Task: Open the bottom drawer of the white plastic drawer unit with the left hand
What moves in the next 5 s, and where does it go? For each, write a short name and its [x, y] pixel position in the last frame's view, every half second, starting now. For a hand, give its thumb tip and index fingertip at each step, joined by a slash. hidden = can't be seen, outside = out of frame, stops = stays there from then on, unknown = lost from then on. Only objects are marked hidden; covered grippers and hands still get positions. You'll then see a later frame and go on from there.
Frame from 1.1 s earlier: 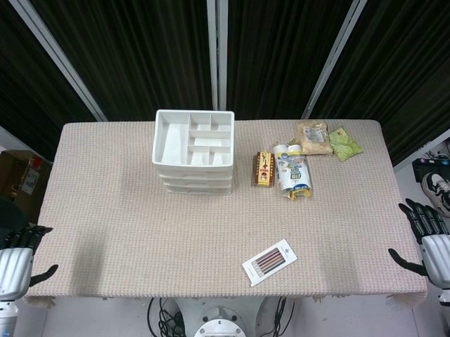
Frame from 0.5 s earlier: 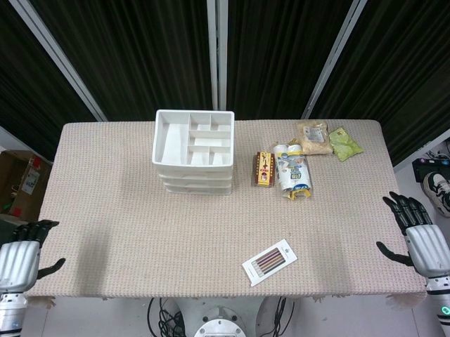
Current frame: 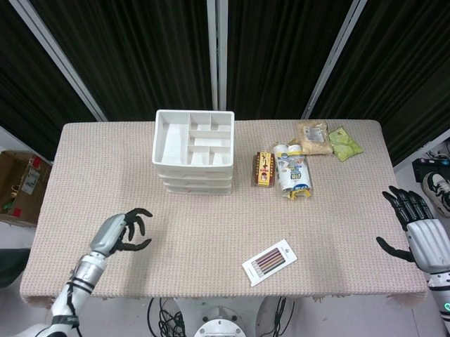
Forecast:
clear plastic drawer: [199, 176] [199, 176] [199, 176] [199, 175] [200, 175] [200, 174] [200, 180] [201, 185] stops
left robot hand: [151, 239]/[153, 216] [189, 217]/[189, 198] [202, 206]/[197, 192] [206, 200]/[204, 191] [207, 197]/[209, 190] [205, 197]/[209, 189] [205, 202]/[209, 196] [204, 209]/[207, 202] [201, 216]/[200, 202] [201, 219]/[207, 196] [198, 219]/[205, 198]
right robot hand: [377, 237]/[382, 192] [378, 240]/[385, 194] [379, 242]/[387, 196] [381, 242]/[389, 197] [381, 242]/[389, 197] [381, 242]/[389, 196] [381, 243]/[389, 198] [382, 245]/[390, 199] [381, 245]/[388, 200] [381, 246]/[390, 200] [383, 246]/[393, 200]

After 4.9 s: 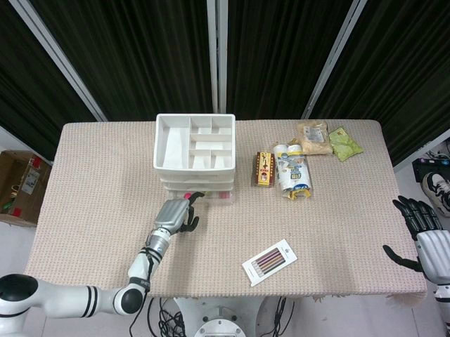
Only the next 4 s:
clear plastic drawer: [201, 185] [201, 194] [200, 204] [200, 207] stops
small yellow snack packet: [201, 190] [200, 198] [200, 208] [200, 210] [201, 212] [201, 212] [204, 213] [209, 215] [212, 240]
left robot hand: [198, 217]/[205, 194] [198, 226]/[205, 210] [195, 237]/[205, 223] [196, 235]/[208, 218] [200, 223]/[211, 207] [206, 216]/[214, 202] [210, 215]/[214, 207] [213, 214]/[219, 205] [216, 239]/[223, 230]
right robot hand: [383, 246]/[393, 200] [383, 247]/[392, 201] [382, 248]/[391, 202] [385, 248]/[395, 203] [388, 249]/[399, 203] stops

